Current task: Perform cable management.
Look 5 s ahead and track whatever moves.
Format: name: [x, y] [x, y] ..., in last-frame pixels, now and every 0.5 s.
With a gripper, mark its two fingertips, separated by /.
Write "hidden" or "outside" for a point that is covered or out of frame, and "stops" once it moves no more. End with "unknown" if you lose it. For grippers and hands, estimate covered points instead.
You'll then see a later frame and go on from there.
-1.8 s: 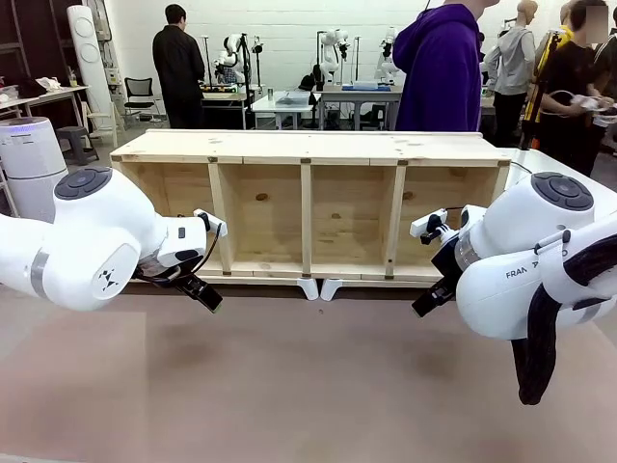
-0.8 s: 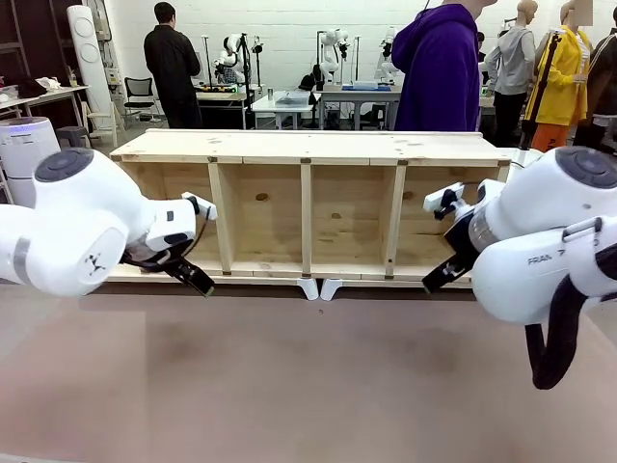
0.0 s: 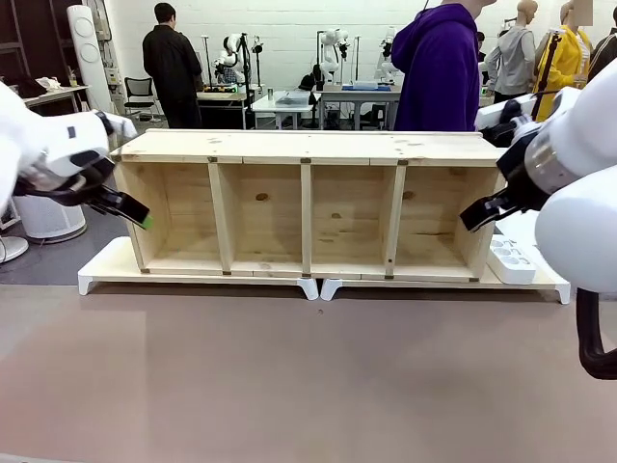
robot's left gripper: [149, 225]/[112, 210] [103, 207]/[64, 193] [91, 209]/[53, 195] stops
robot's right gripper: [517, 209]/[468, 227] [567, 200]/[509, 210] [590, 199]/[532, 206] stops

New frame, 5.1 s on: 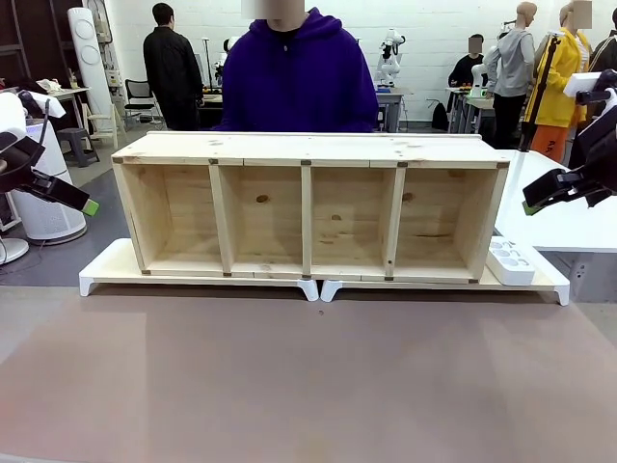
black power cord with plug: hidden hidden hidden hidden hidden hidden [238, 293] [236, 304] [235, 318] [229, 325] [224, 329]

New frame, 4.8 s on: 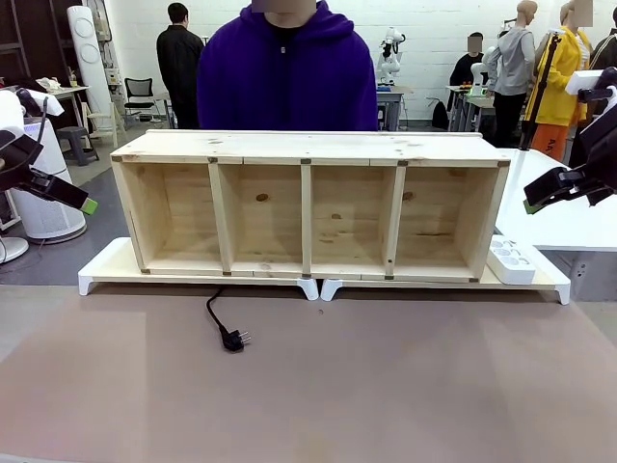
robot's right gripper: [587, 199]/[529, 206] [587, 199]/[529, 206] [587, 199]/[529, 206] [586, 199]/[528, 206] [509, 175]/[459, 191] [429, 175]/[387, 196] [366, 189]/[321, 201] [306, 224]/[262, 237] [279, 255]/[237, 266] [273, 270]/[231, 281] [265, 279]/[224, 293]

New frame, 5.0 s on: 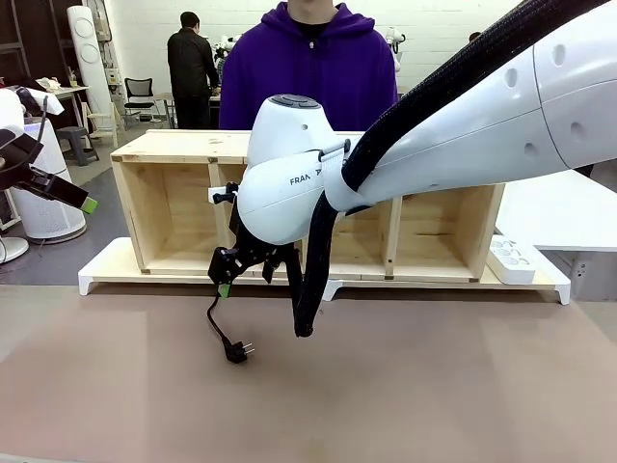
robot's right gripper: [265, 279]/[224, 293] [266, 278]/[226, 292] [264, 289]/[225, 303] [250, 319]/[211, 334] [246, 328]/[213, 349] [237, 322]/[206, 343] [240, 330]/[212, 345] [239, 335]/[216, 346] [232, 341]/[226, 343] stops

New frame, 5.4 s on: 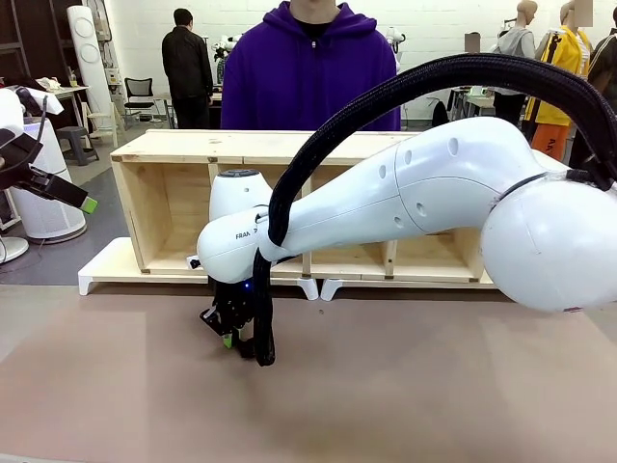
black power cord with plug: [233, 334] [239, 344] [244, 354] [273, 383] [277, 386] [278, 390] [278, 390] [299, 338] [348, 284] [415, 260] [471, 253]
robot's right gripper: [233, 342]/[228, 344] [231, 350]/[226, 353] [243, 370]/[238, 374] [273, 404]/[267, 408] [283, 407]/[276, 410] [284, 411]/[276, 414] [284, 410]/[277, 412] [304, 331]/[296, 331] [365, 282]/[358, 279] [477, 244]/[468, 240] [604, 227]/[594, 221]

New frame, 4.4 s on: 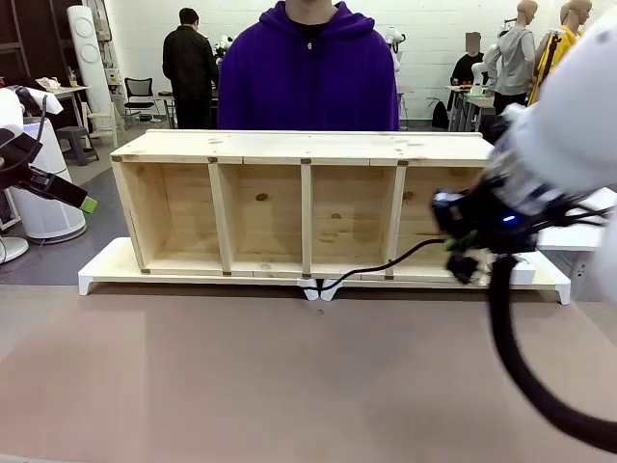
black power cord with plug: [401, 261] [471, 253] [468, 255] [468, 248] [468, 220] [468, 217] [467, 211] [465, 213] [465, 220] [463, 225] [460, 229]
robot's right gripper: [450, 251]/[442, 248] [603, 225]/[593, 220] [568, 232]/[558, 227] [573, 224]/[564, 219] outside outside outside outside [607, 137]/[598, 136] [588, 138]/[580, 138] [590, 138]/[582, 138]

